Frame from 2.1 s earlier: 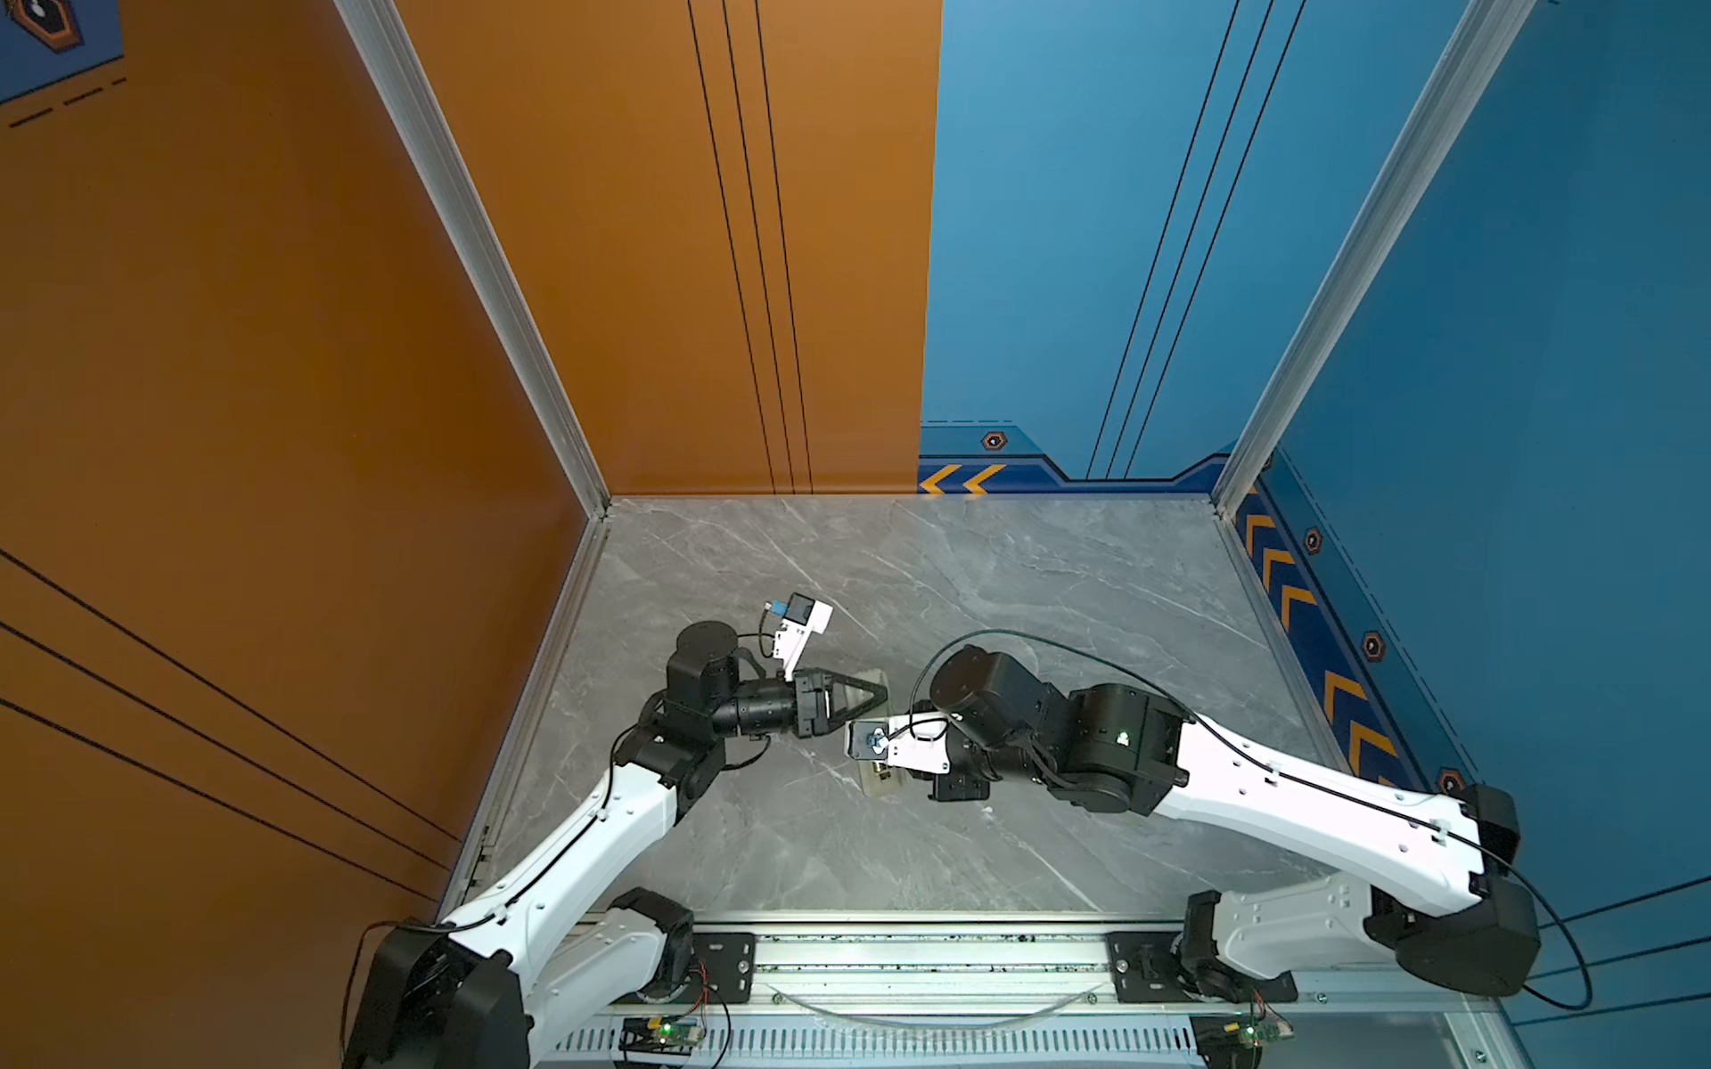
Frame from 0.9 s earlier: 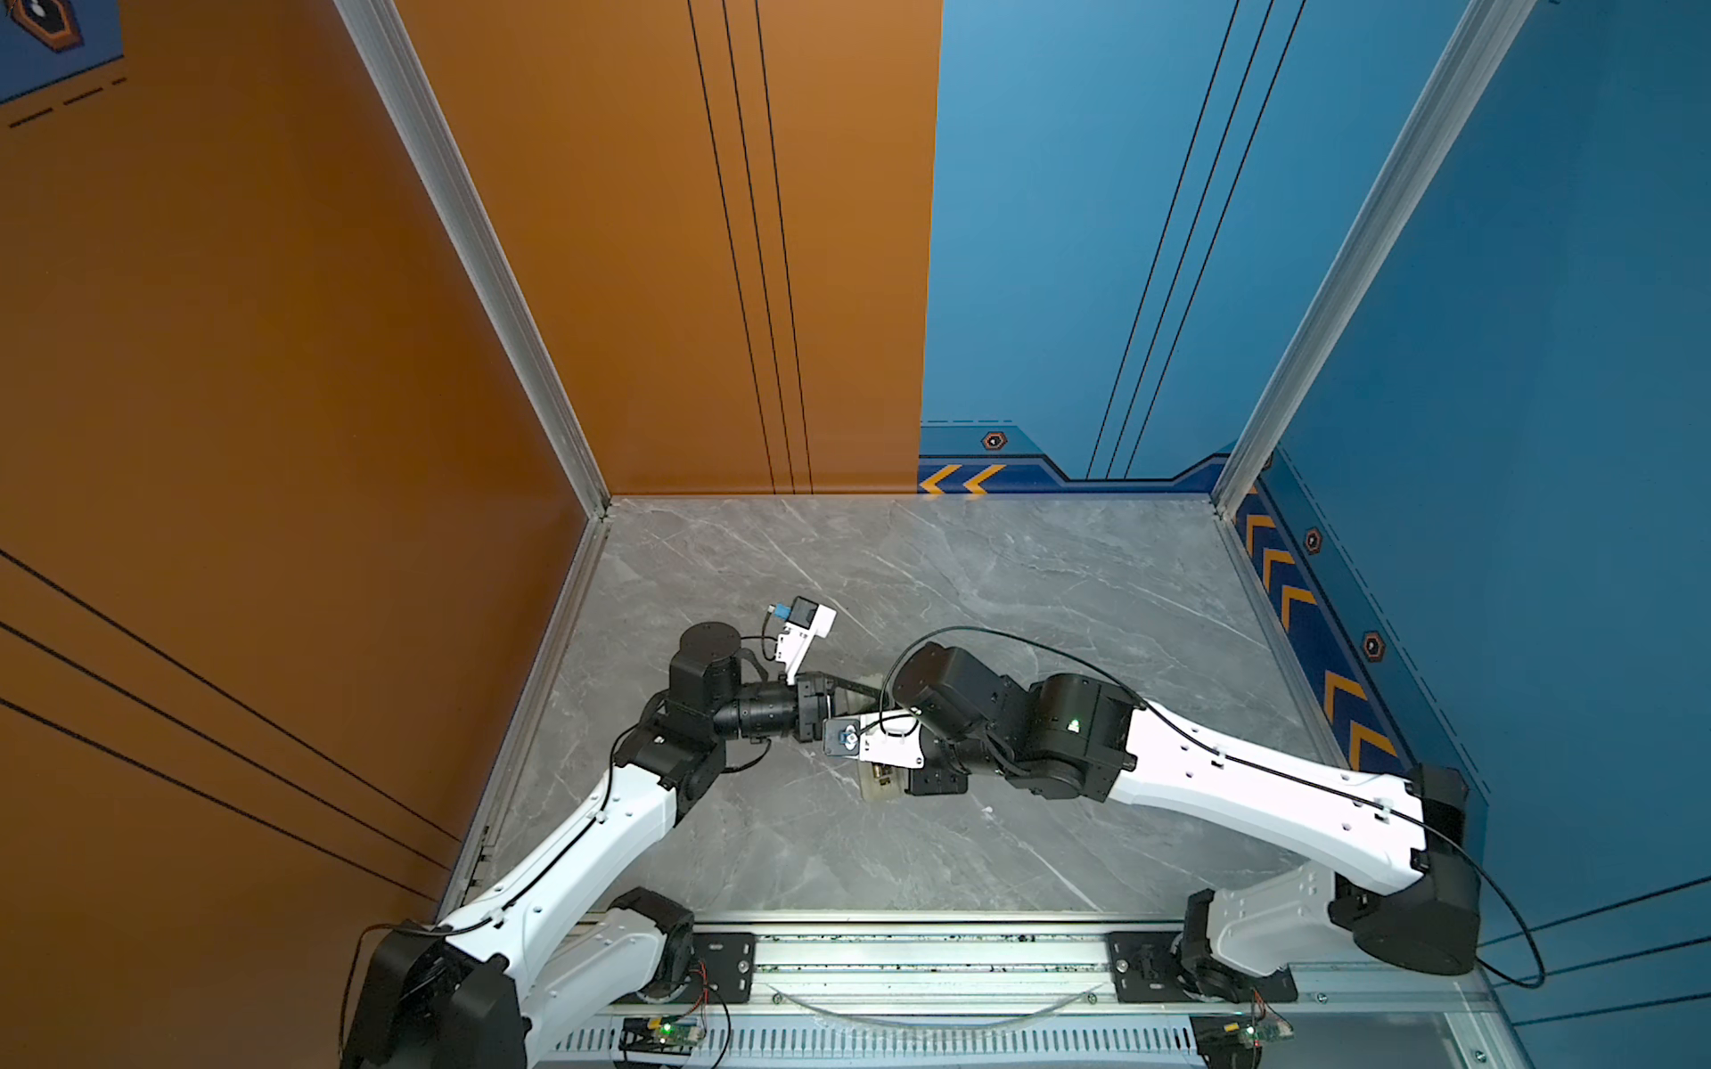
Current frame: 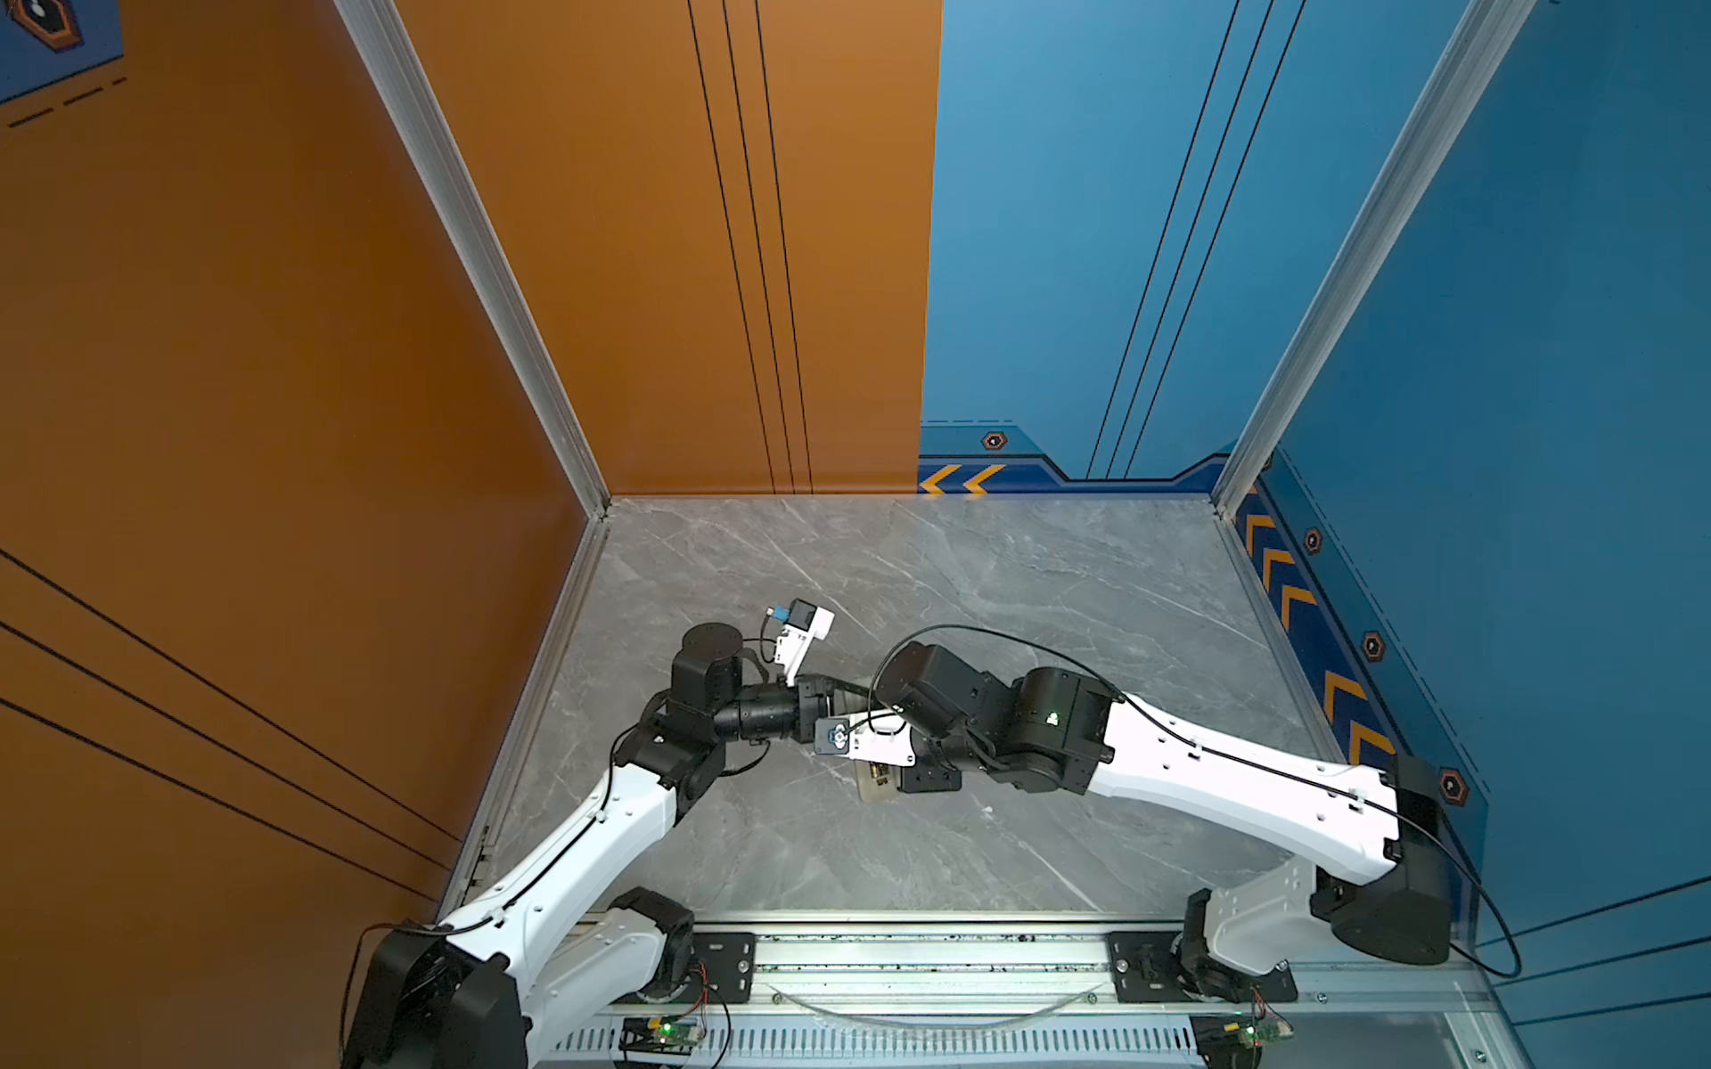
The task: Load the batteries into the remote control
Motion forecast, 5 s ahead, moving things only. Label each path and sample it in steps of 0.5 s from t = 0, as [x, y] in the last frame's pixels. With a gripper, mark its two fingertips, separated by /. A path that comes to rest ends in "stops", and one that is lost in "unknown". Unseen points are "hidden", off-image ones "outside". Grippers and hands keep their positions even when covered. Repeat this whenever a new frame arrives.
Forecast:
robot's right gripper: [883, 736]/[883, 730] [881, 736]/[881, 731] [880, 738]/[880, 733] [878, 742]/[878, 737] [877, 748]/[876, 743] [877, 749]/[877, 743] [881, 763]/[881, 758] stops

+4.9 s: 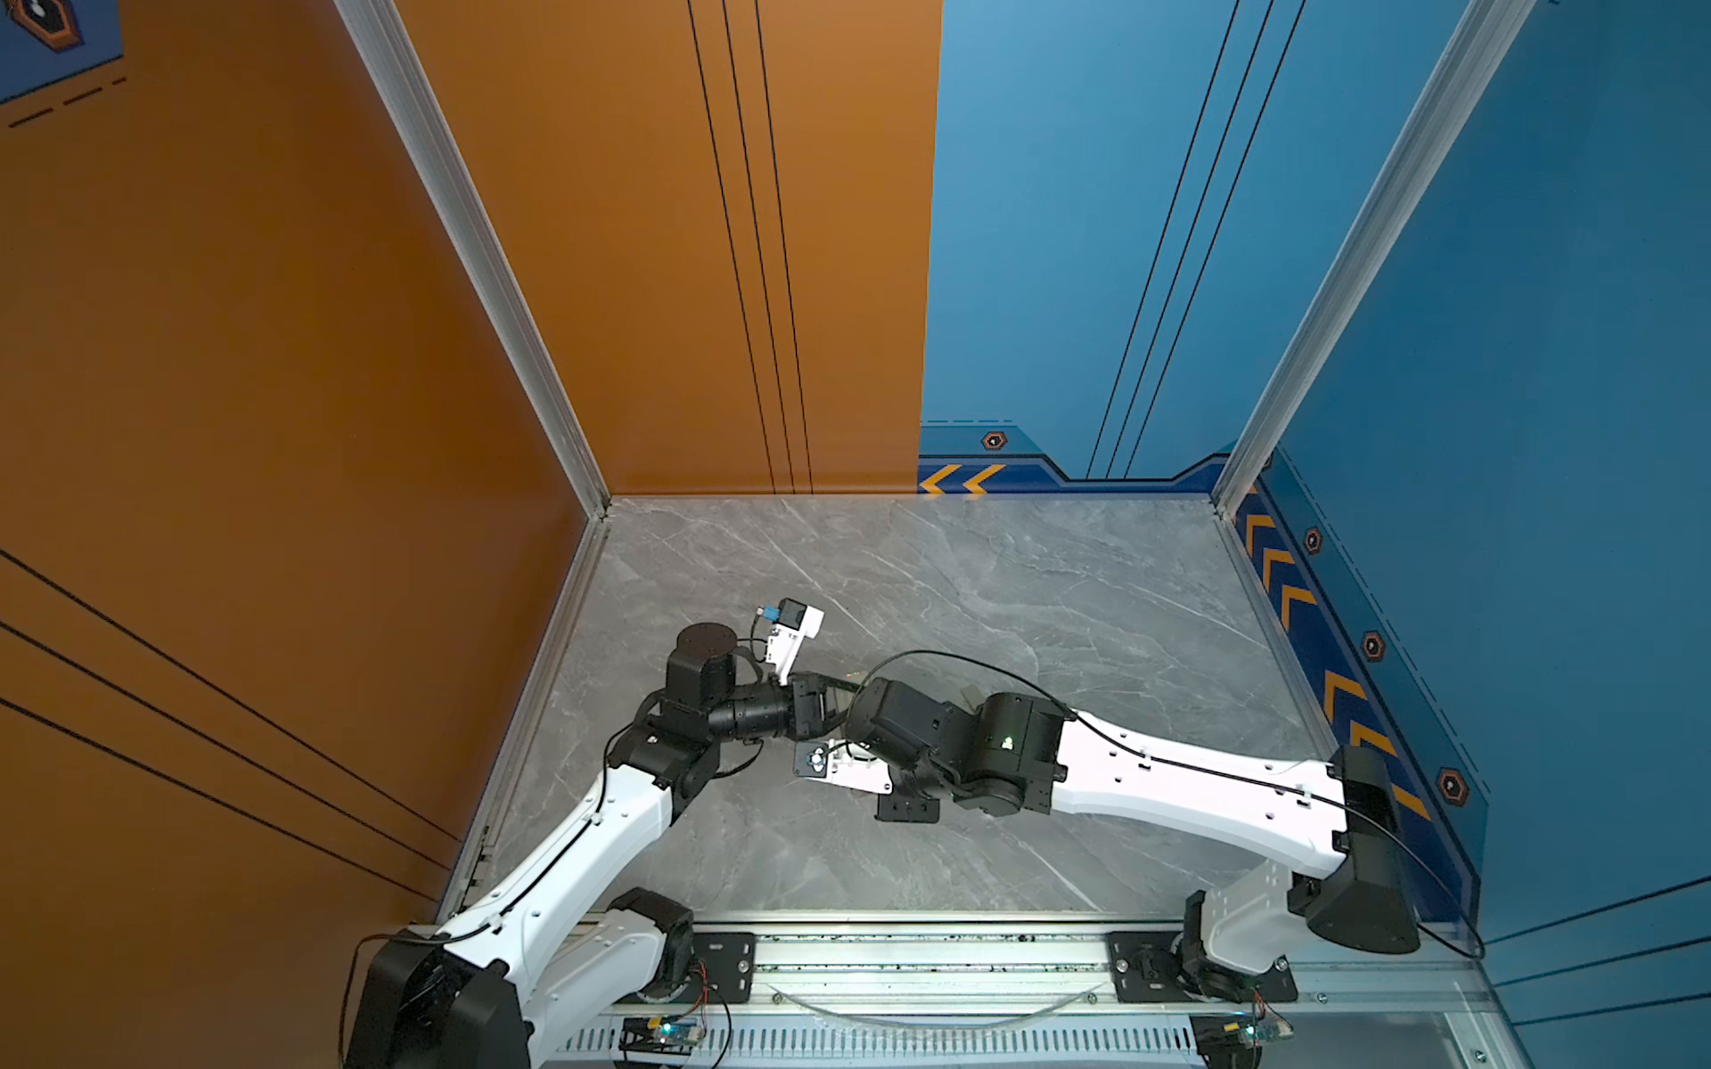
robot's right gripper: [870, 768]/[870, 765] [881, 746]/[882, 738] [924, 693]/[934, 668] [972, 648]/[1010, 616] [980, 675]/[1026, 645] [969, 691]/[1011, 664] [967, 699]/[1006, 675] [969, 707]/[999, 688] [972, 707]/[996, 692] stops

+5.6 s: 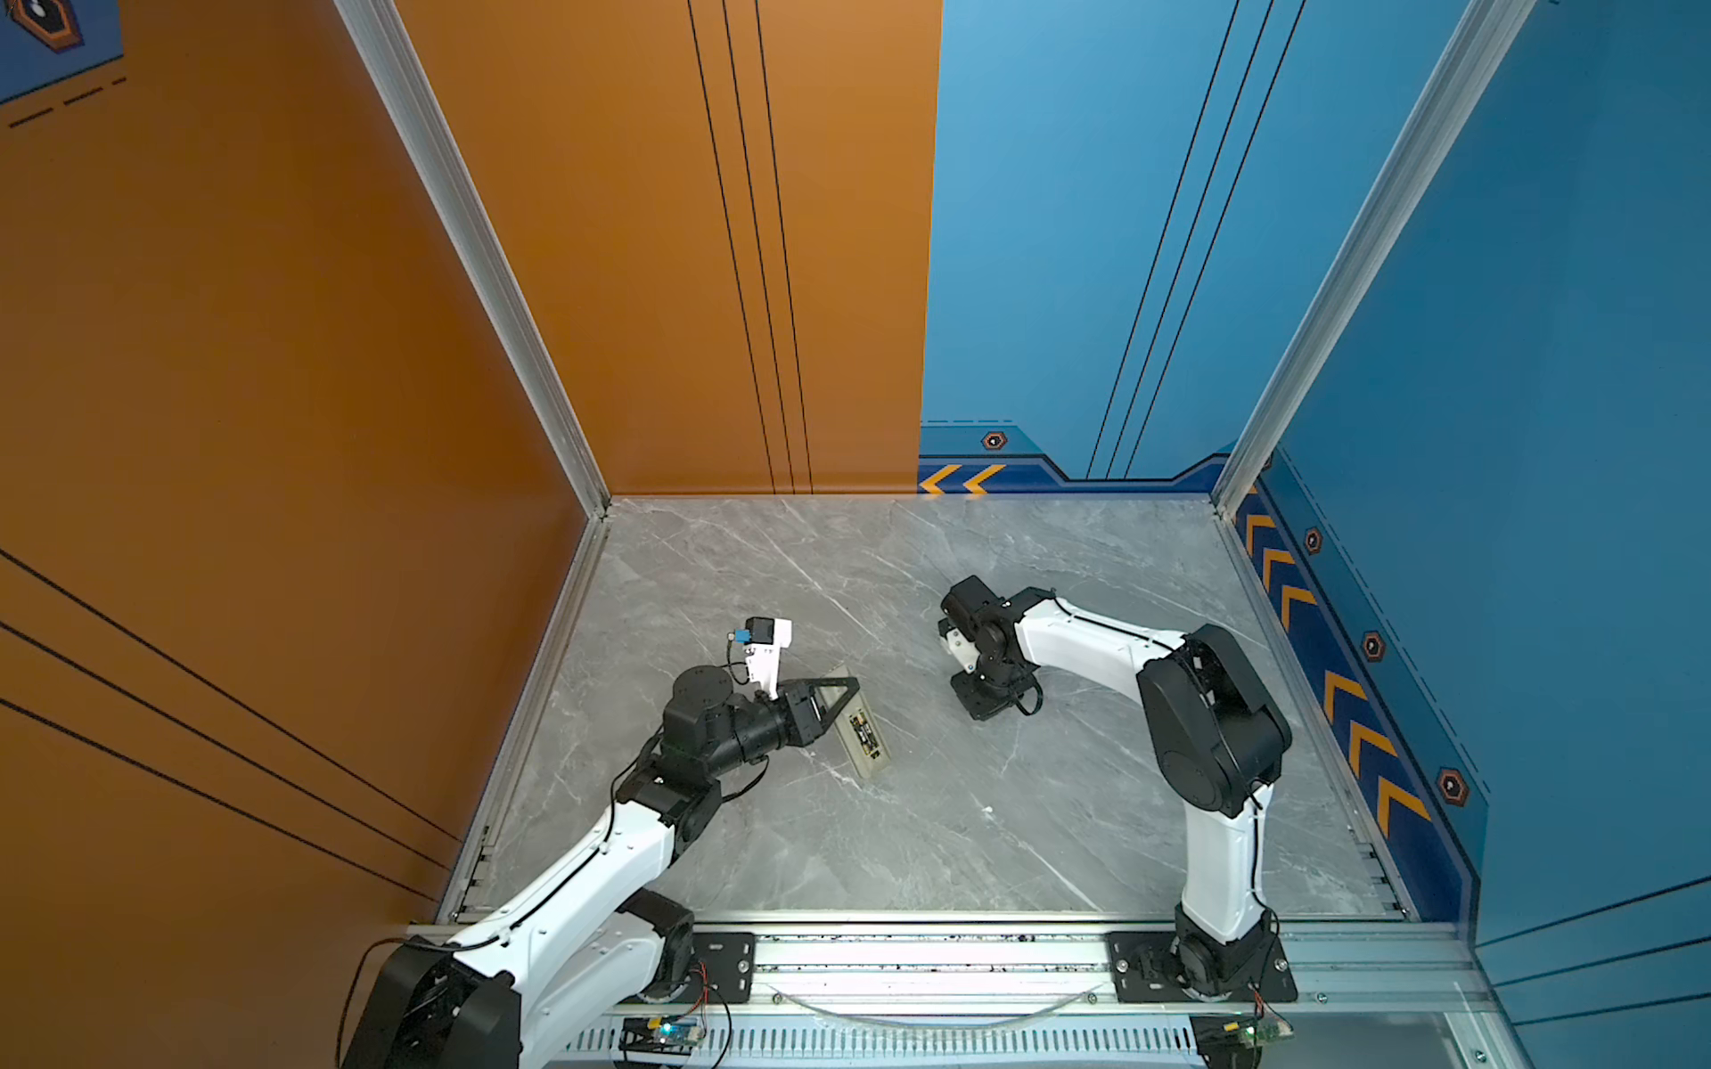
robot's right gripper: [978, 712]/[989, 706] [974, 709]/[984, 703] [948, 709]/[959, 702] [930, 727]/[941, 720] [916, 735]/[927, 727] [889, 726]/[899, 718] [880, 728]/[890, 720] [870, 727]/[881, 719] stops

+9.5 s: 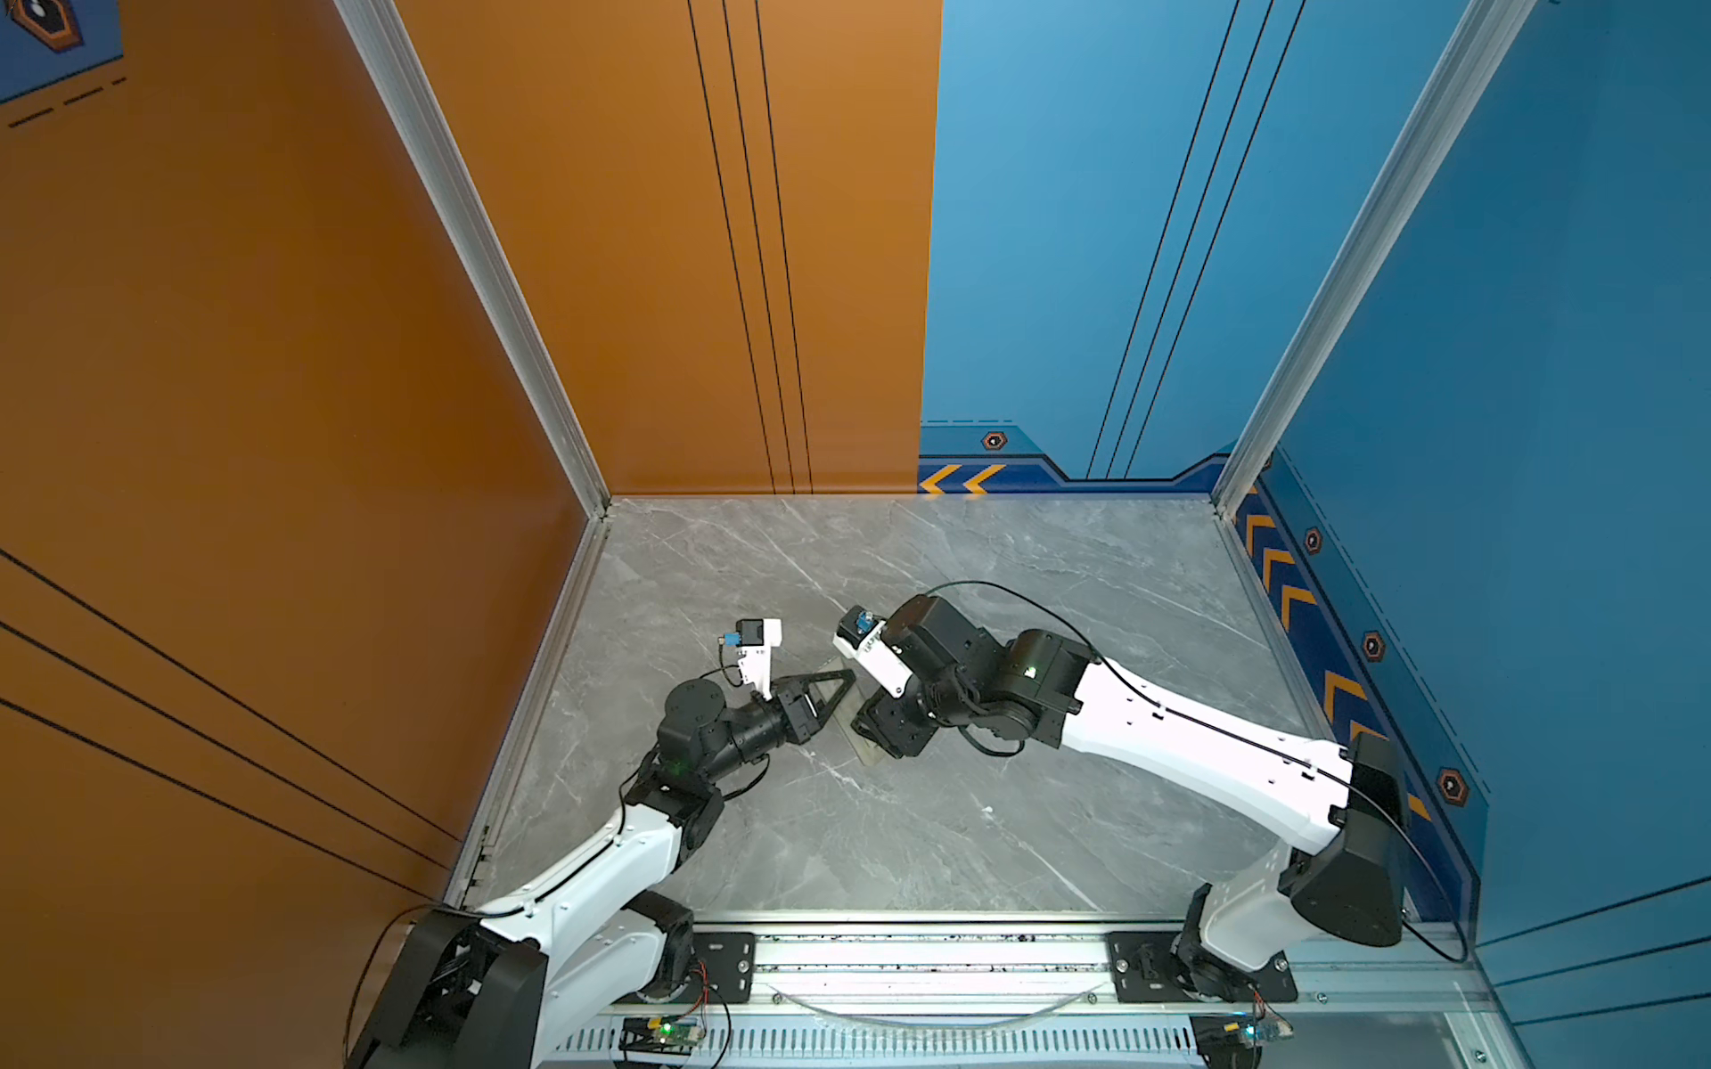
beige remote control: [855, 711] [851, 711] [847, 711] [844, 711] [843, 712] [842, 713] [833, 717] stops
beige battery cover: [866, 735] [862, 735] [858, 735] [855, 735] [854, 736] [853, 737] [844, 741] stops
robot's left gripper: [846, 676]/[852, 676] [838, 673]/[844, 673] [836, 672]/[842, 672] [835, 673]/[841, 673] [832, 674]/[838, 673] [832, 674]/[838, 673] [821, 679]/[827, 677] stops
robot's right gripper: [858, 724]/[890, 687] [883, 726]/[913, 691] [880, 726]/[910, 691] [873, 731]/[902, 697] [870, 733]/[899, 700] [869, 734]/[900, 699] [867, 728]/[907, 685] [843, 745]/[887, 701] [832, 752]/[873, 712] [829, 754]/[858, 726] [831, 754]/[853, 732]

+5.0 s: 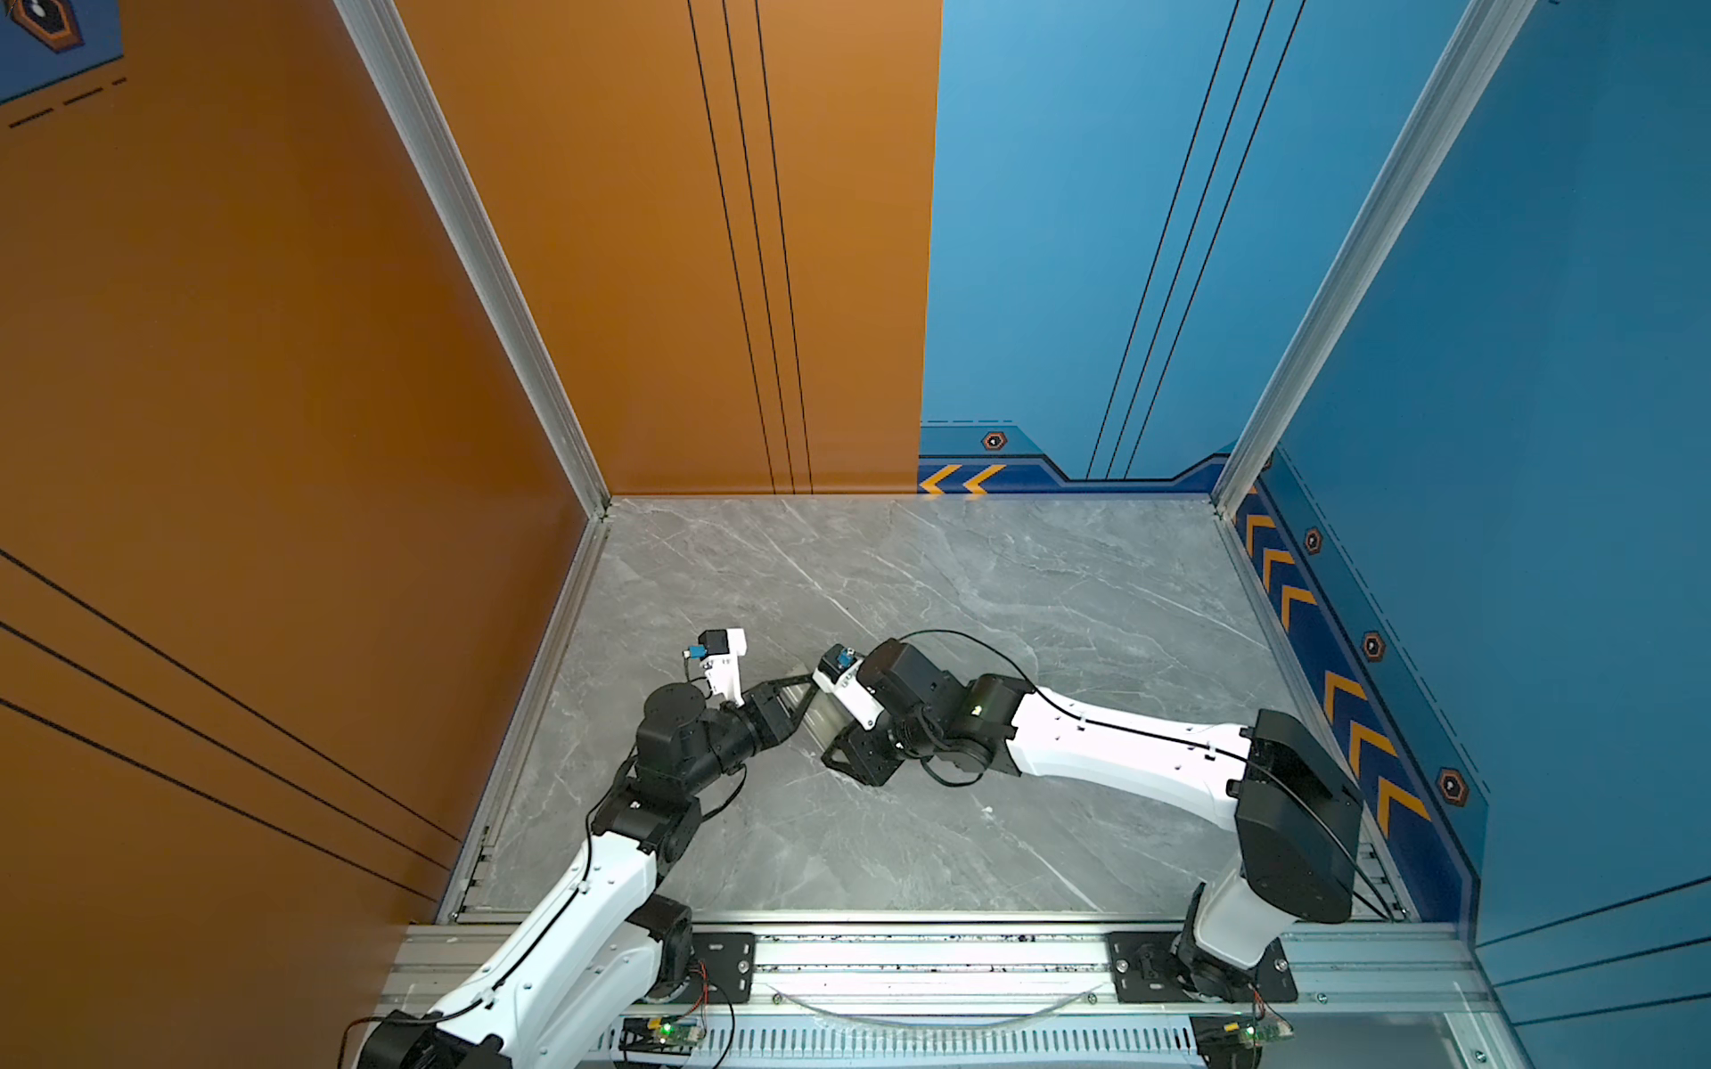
beige remote control: [821, 719] [845, 708] [880, 684] [913, 664] [930, 671] stops
beige battery cover: [831, 740] [855, 730] [890, 703] [924, 685] [939, 692] stops
robot's left gripper: [810, 683]/[817, 679] [809, 675]/[827, 669] [813, 671]/[840, 668] [871, 678]/[895, 701] [904, 680]/[926, 709] [918, 669]/[937, 701] [936, 668]/[950, 702] [944, 671]/[954, 698] [947, 673]/[955, 694] [947, 672]/[955, 693] [913, 655]/[931, 669]
robot's right gripper: [831, 754]/[853, 732] [851, 750]/[873, 728] [891, 727]/[912, 707] [924, 709]/[941, 690] [936, 727]/[948, 710] [941, 727]/[943, 710] [941, 734]/[941, 716] [939, 742]/[937, 722] [939, 741]/[936, 721] [941, 747]/[942, 718] [954, 736]/[975, 696]

